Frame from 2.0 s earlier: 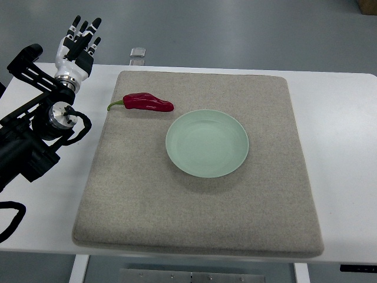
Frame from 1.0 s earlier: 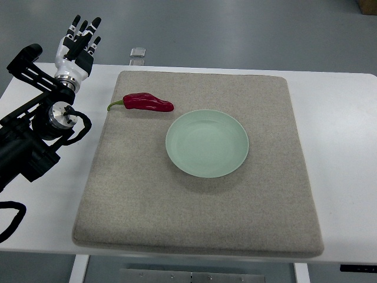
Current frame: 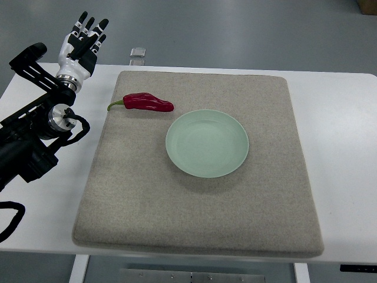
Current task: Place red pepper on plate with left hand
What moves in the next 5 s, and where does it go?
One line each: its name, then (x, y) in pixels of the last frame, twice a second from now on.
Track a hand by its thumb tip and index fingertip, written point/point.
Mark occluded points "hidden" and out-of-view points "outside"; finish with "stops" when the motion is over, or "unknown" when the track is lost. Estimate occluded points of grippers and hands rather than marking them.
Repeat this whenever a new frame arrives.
black and white robot hand: (107, 21)/(85, 12) (124, 33)/(101, 15) (144, 51)/(124, 16) (153, 66)/(141, 24) (159, 89)/(160, 42) (147, 100)/(155, 53) (135, 107)/(148, 64) (134, 110)/(147, 73) (136, 108)/(148, 79) (140, 110)/(151, 86) (145, 111)/(156, 91)

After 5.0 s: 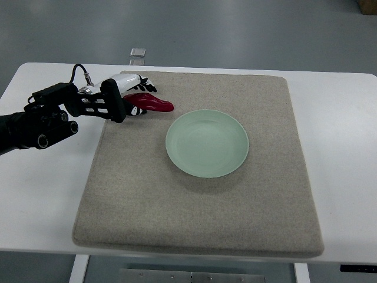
red pepper: (144, 103) (144, 103) (144, 103) (147, 104) (167, 110) (190, 117) (208, 126) (211, 136) (210, 142) (211, 139) (210, 143)
black and white robot hand: (145, 111)/(156, 91) (144, 110)/(154, 92) (145, 109)/(154, 93) (148, 108)/(155, 96) (168, 115)/(176, 103) (190, 122)/(201, 112) (208, 131)/(220, 121) (210, 140)/(222, 131) (209, 147)/(222, 137) (203, 148)/(237, 111) (205, 83)/(208, 26)

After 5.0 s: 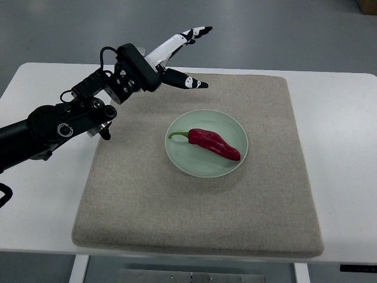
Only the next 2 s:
black and white robot hand: (207, 85)/(211, 28) (157, 36)/(133, 6) (126, 31)/(99, 16) (109, 31)/(82, 24) (107, 29)/(81, 23)

